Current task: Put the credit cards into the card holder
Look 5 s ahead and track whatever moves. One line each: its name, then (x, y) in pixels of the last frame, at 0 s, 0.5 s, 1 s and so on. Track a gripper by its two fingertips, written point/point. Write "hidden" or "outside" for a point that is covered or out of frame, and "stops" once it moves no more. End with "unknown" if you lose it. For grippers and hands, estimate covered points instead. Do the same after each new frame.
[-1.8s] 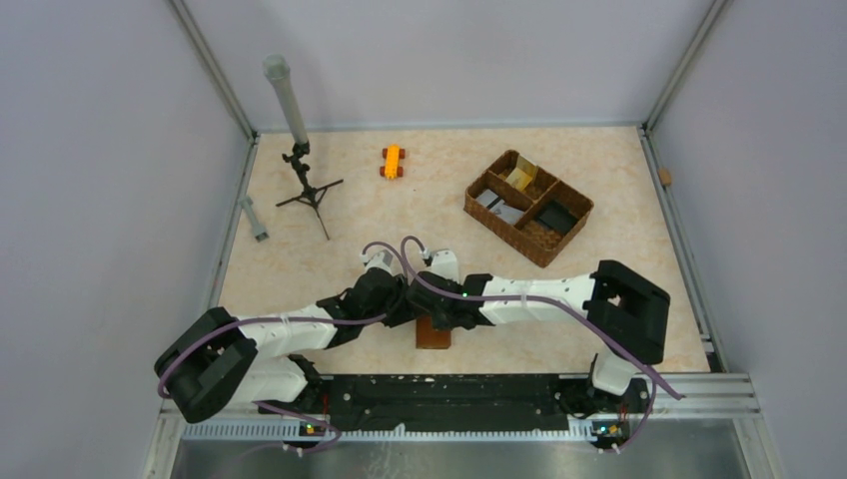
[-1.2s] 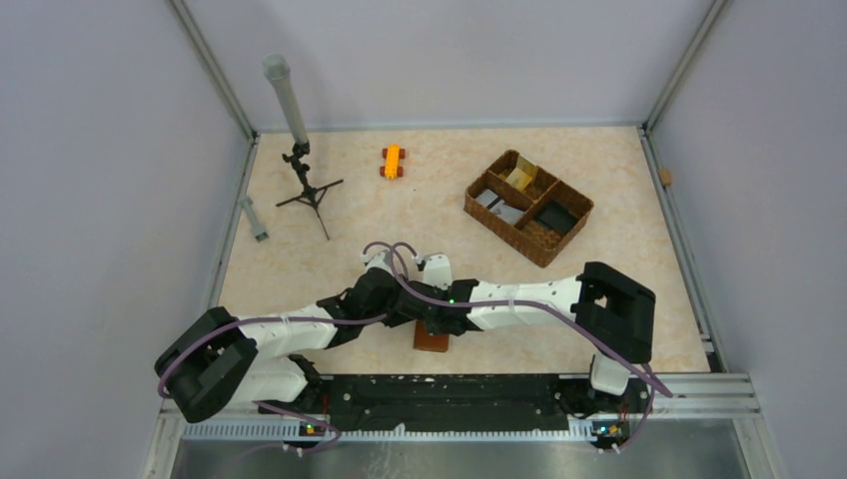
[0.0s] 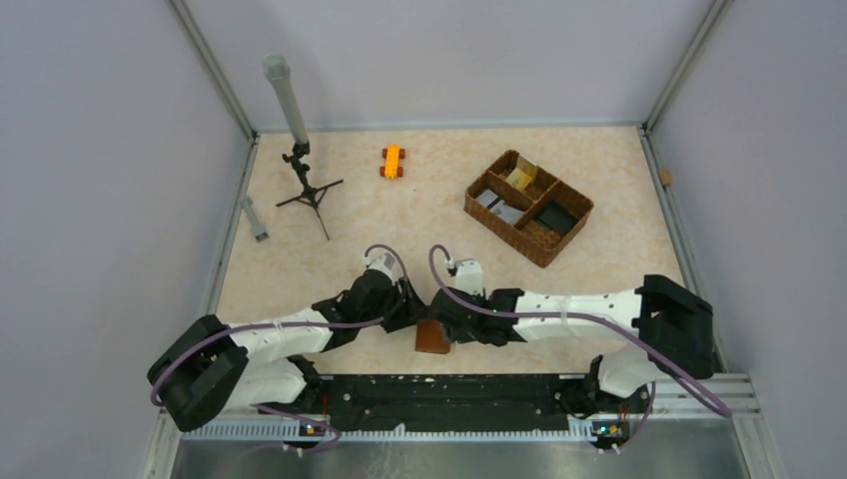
brown leather card holder: (434, 331) (431, 329) (425, 329) (427, 314) (435, 283) (439, 269) (437, 270) (434, 268) (433, 267) (431, 267) (426, 268)
robot's left gripper: (417, 320)/(433, 314) (415, 335)/(431, 328) (417, 338)/(431, 330) (423, 331)/(424, 331) (423, 301)/(425, 302) (432, 280)/(433, 281) (431, 277)/(431, 278) (429, 275)/(430, 276) (430, 275)/(431, 276) (427, 274)/(428, 275) (423, 275)/(424, 276)
robot's right gripper: (448, 329)/(466, 325) (439, 335)/(451, 335) (444, 334)/(445, 334) (439, 330)/(447, 331) (466, 289)/(485, 286) (464, 279)/(474, 268) (451, 276)/(457, 265) (448, 276)/(454, 271) (447, 270)/(452, 267) (443, 268)/(447, 266) (436, 269)/(441, 268)

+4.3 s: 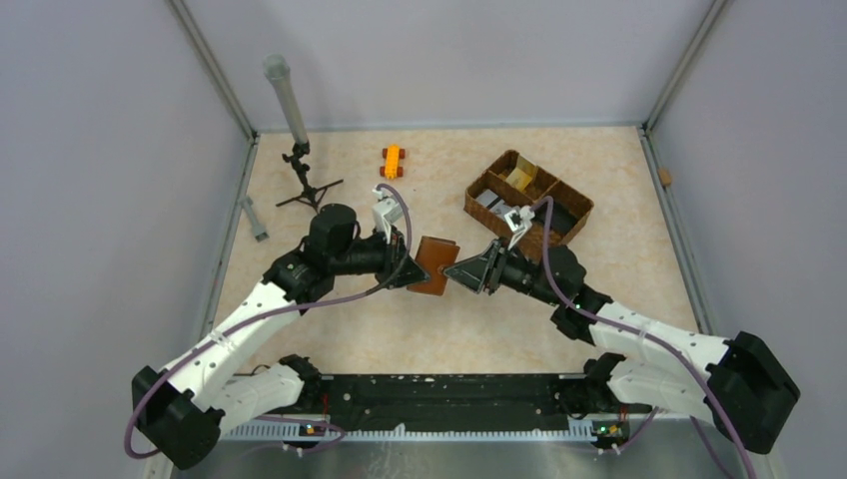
brown leather card holder: (433, 266) (428, 267) (424, 269) (424, 291) (429, 302) (423, 312) (418, 311) stops
robot's left gripper: (428, 274)/(429, 275) (425, 274)/(426, 275) (421, 278)/(422, 279) (423, 301)/(425, 302) (426, 309)/(428, 310) (419, 318)/(421, 319) (415, 317)/(417, 317) stops
robot's right gripper: (444, 269)/(449, 266) (439, 269)/(444, 267) (432, 272)/(436, 271) (432, 296)/(437, 295) (438, 303)/(453, 301) (431, 293)/(446, 294) (431, 308)/(442, 311) (420, 308)/(432, 311) (422, 307)/(428, 308) stops

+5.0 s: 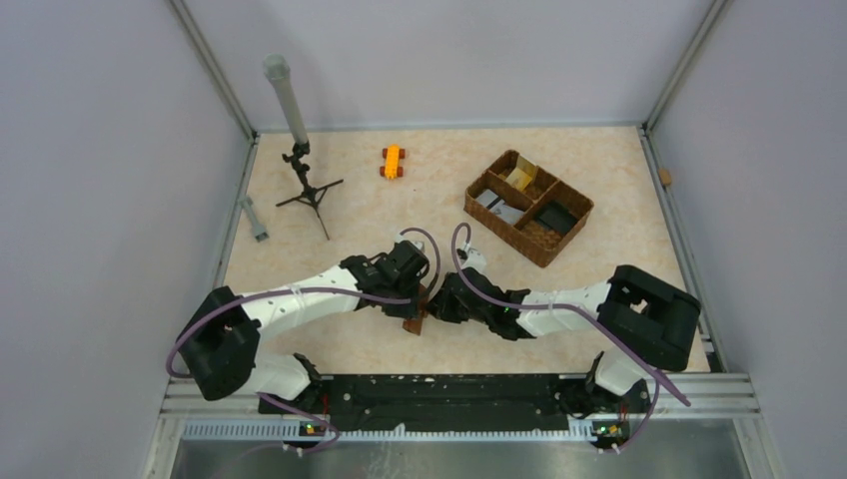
brown leather card holder: (416, 310) (416, 310) (416, 310) (416, 310) (416, 310) (418, 309) (423, 311) (428, 310) (433, 307) (434, 294) (433, 284)
robot's left gripper: (412, 315)/(415, 316) (413, 316)/(415, 316) (412, 315)/(415, 315) (412, 316)/(414, 316) (412, 316)/(414, 316) (412, 316)/(414, 316) (418, 317)/(420, 318) (427, 345)/(428, 345) (430, 322)/(431, 323) (430, 292)/(431, 293) (429, 291)/(430, 292)
robot's right gripper: (426, 307)/(426, 307) (420, 308)/(420, 308) (423, 311)/(423, 311) (422, 311)/(422, 311) (420, 312)/(420, 312) (419, 312)/(419, 312) (424, 313)/(424, 313) (437, 312)/(437, 312) (456, 291)/(470, 282) (449, 289)/(464, 284) (440, 287)/(450, 282)

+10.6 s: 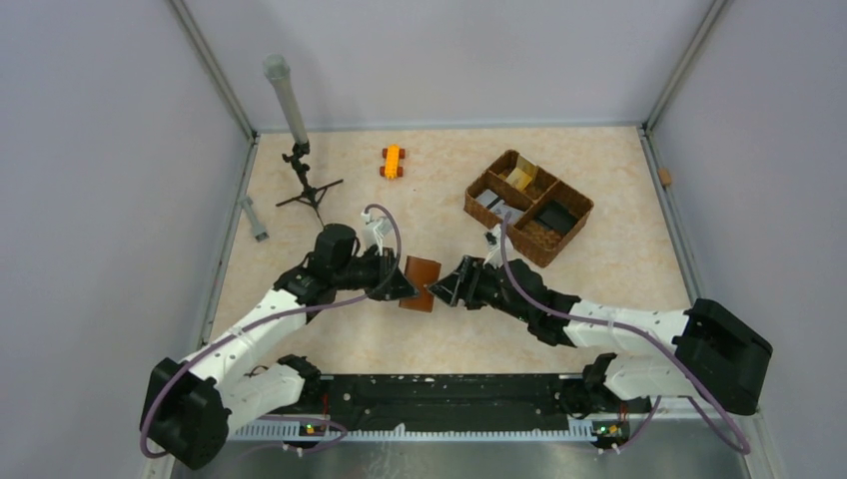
brown leather card holder: (420, 284) (423, 292) (426, 300) stops
robot's left gripper: (416, 292)/(417, 292) (410, 311)/(412, 311) (424, 303)/(426, 304) stops
robot's right gripper: (430, 286)/(446, 286) (448, 296)/(473, 294) (472, 296)/(498, 296) (465, 308)/(482, 310) (441, 296)/(454, 300) (435, 294)/(440, 297) (435, 294)/(435, 294) stops

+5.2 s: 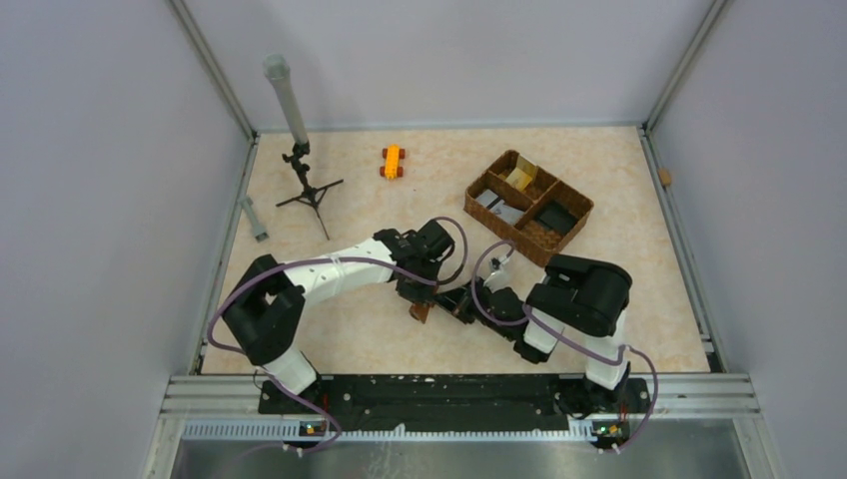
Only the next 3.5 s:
robot's right gripper: (431, 296)/(431, 296) (429, 295)/(429, 295) (426, 292)/(426, 292) (424, 293)/(424, 293) (423, 293)/(423, 293) (428, 302)/(429, 302) (433, 308)/(433, 308) (440, 318)/(440, 318)

